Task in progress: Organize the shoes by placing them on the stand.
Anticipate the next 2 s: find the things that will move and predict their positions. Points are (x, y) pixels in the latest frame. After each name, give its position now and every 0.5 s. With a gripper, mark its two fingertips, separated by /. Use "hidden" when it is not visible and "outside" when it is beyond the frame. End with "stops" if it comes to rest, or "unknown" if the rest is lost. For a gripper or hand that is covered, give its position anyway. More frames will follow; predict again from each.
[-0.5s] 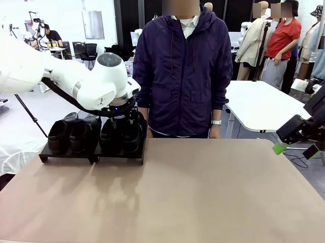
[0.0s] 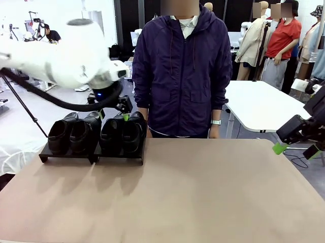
robot's left gripper: (126, 120)/(105, 117) (81, 121)/(64, 127) (43, 151)/(26, 166) stops

